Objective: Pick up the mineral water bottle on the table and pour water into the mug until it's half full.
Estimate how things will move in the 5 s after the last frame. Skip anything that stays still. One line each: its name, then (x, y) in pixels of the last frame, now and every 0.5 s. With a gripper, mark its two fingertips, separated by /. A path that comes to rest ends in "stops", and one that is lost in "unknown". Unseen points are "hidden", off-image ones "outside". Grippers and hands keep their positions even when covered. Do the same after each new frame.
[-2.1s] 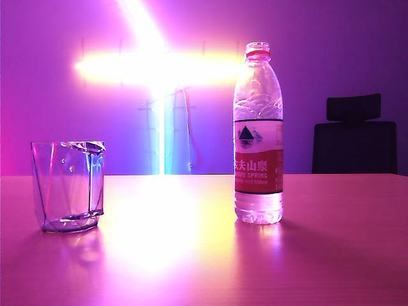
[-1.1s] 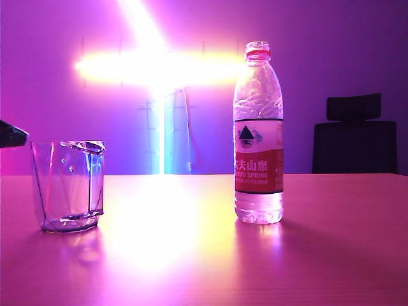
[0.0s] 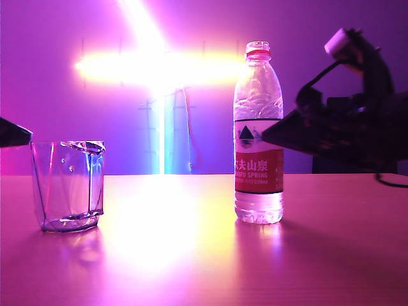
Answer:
clear water bottle with red label: (258, 135) (258, 135) (259, 134) (239, 109) (186, 109) (156, 123) (154, 123) (152, 124) (159, 124) (163, 123) (165, 122)
robot's left gripper: (30, 135)/(30, 135) (30, 135)/(30, 135) (30, 135)/(30, 135) outside outside stops
robot's right gripper: (267, 139)/(308, 151) (233, 144)/(269, 154) (233, 150)/(257, 158) (222, 119)/(241, 125) (161, 135)/(177, 124) (165, 148)/(173, 127) (166, 154)/(170, 131) (167, 146)/(168, 122) (175, 143)/(174, 119) (179, 140)/(177, 116) (181, 137)/(178, 113)

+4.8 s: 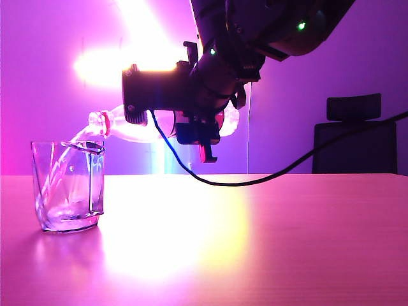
clear water bottle with red label: (164, 122) (165, 121) (165, 121) (162, 121) (158, 125) (192, 129) (226, 133) (249, 134) (253, 134) (256, 134) (257, 135)
robot's right gripper: (181, 138)/(178, 113) (183, 136)/(180, 111) (182, 136)/(178, 111) (182, 134)/(178, 109) (170, 147)/(173, 122) (167, 126)/(184, 109) (194, 144)/(217, 141) (231, 151)/(255, 155) (228, 151)/(257, 156) (229, 169)/(275, 176) (243, 152)/(293, 166)

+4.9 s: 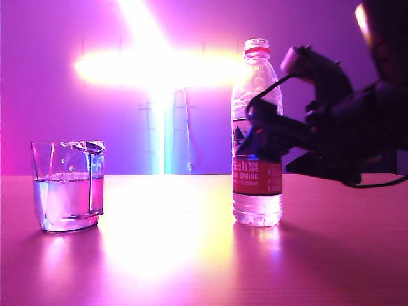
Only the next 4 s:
robot's right gripper: (237, 157)/(287, 169) (244, 113)/(296, 134) (284, 15)/(292, 23) (347, 9)/(347, 9) outside (403, 12)/(403, 12) outside outside outside

